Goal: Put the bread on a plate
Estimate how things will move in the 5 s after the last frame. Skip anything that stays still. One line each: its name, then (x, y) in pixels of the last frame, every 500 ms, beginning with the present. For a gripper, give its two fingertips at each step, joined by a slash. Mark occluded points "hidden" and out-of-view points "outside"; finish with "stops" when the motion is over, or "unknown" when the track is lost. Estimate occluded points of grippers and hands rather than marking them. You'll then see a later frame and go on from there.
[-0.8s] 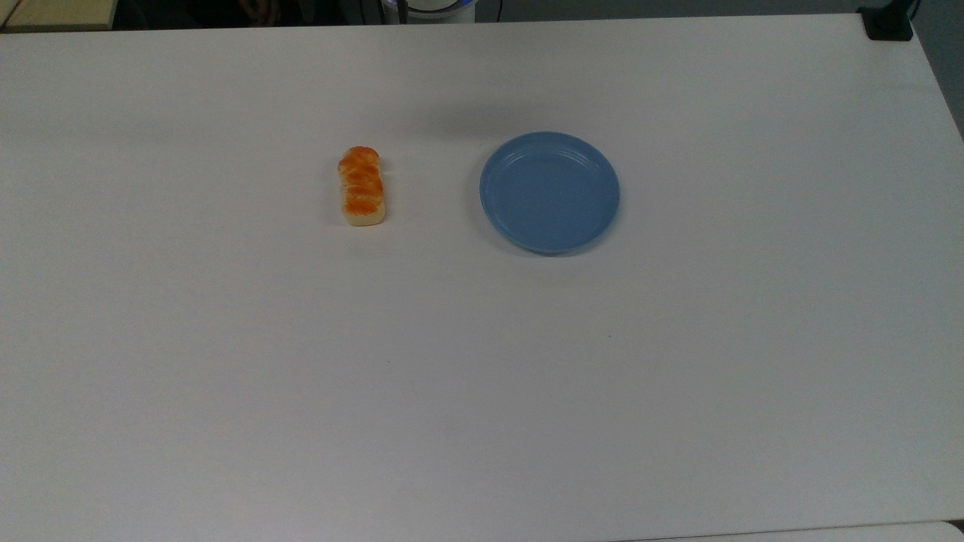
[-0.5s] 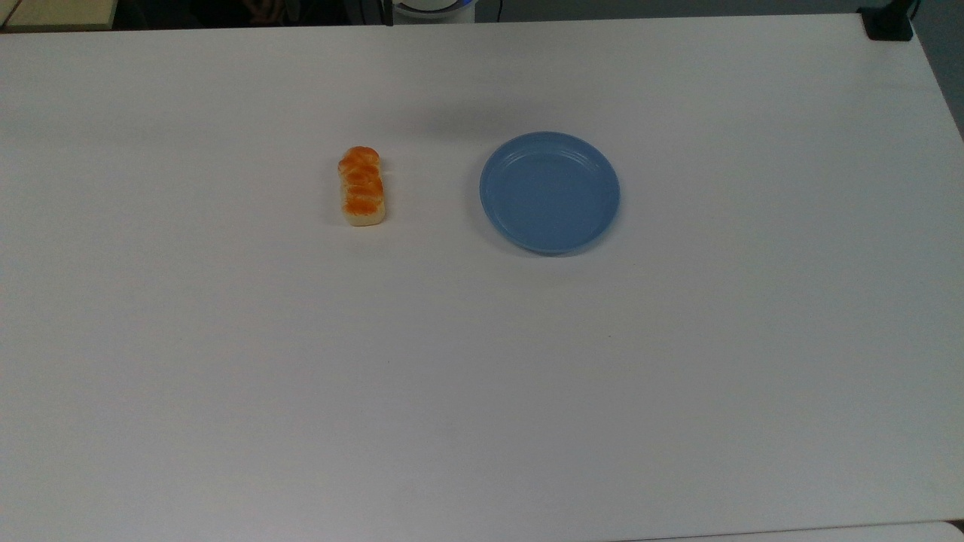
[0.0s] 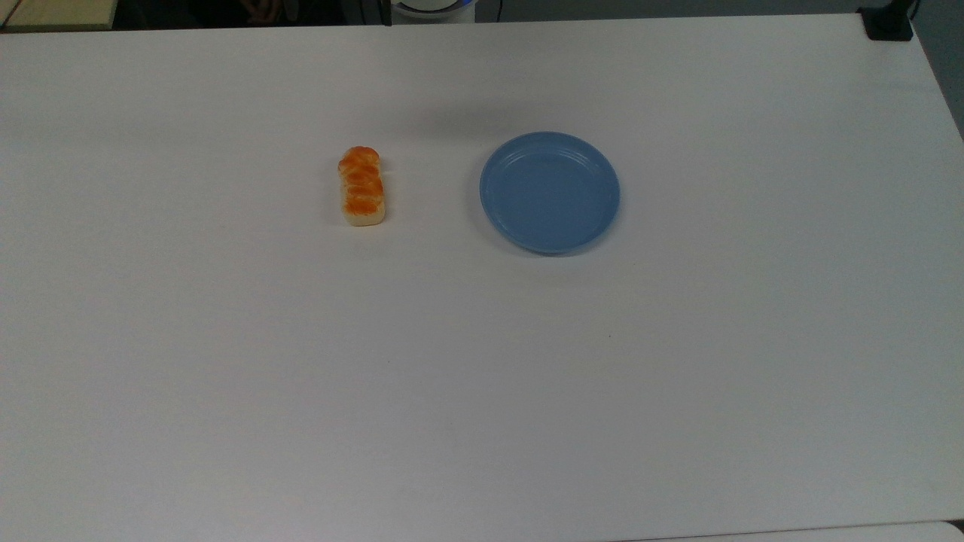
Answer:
gripper: (296, 15)/(385, 23) (296, 16)/(385, 23) (298, 13)/(386, 20) (294, 12)/(382, 18) (293, 34)/(375, 39) (307, 106)/(380, 109) (313, 140)/(380, 143) (316, 175)/(380, 176) (323, 177)/(386, 178) (330, 183)/(388, 182) (351, 187)/(372, 187)

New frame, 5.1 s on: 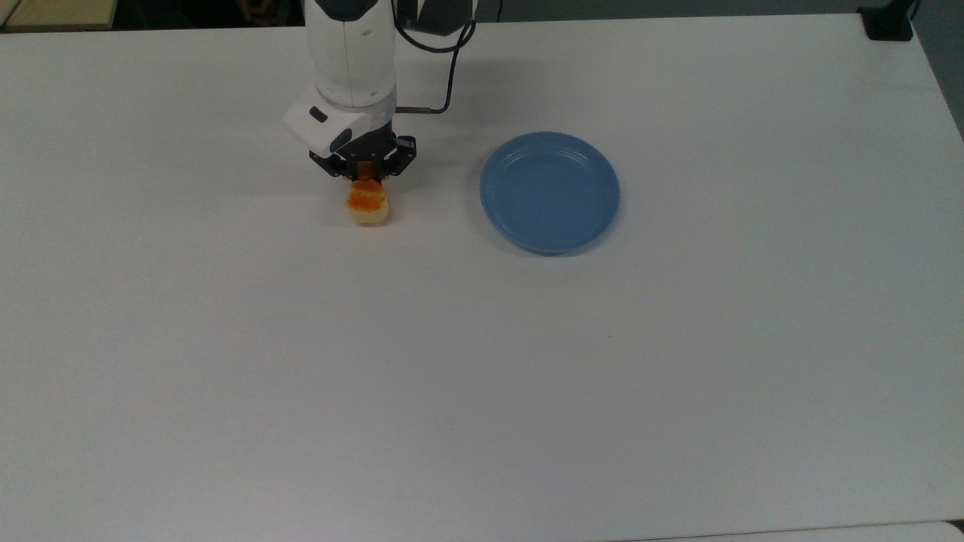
golden bread roll: (366, 185) (445, 149) (512, 154) (547, 164) (545, 177) stops
gripper: (354, 185)/(374, 184) (435, 149)/(456, 149) (525, 150)/(545, 151) (535, 164)/(553, 165) (528, 172)/(560, 176) (511, 172)/(571, 184) (430, 113)/(505, 130) outside outside outside outside

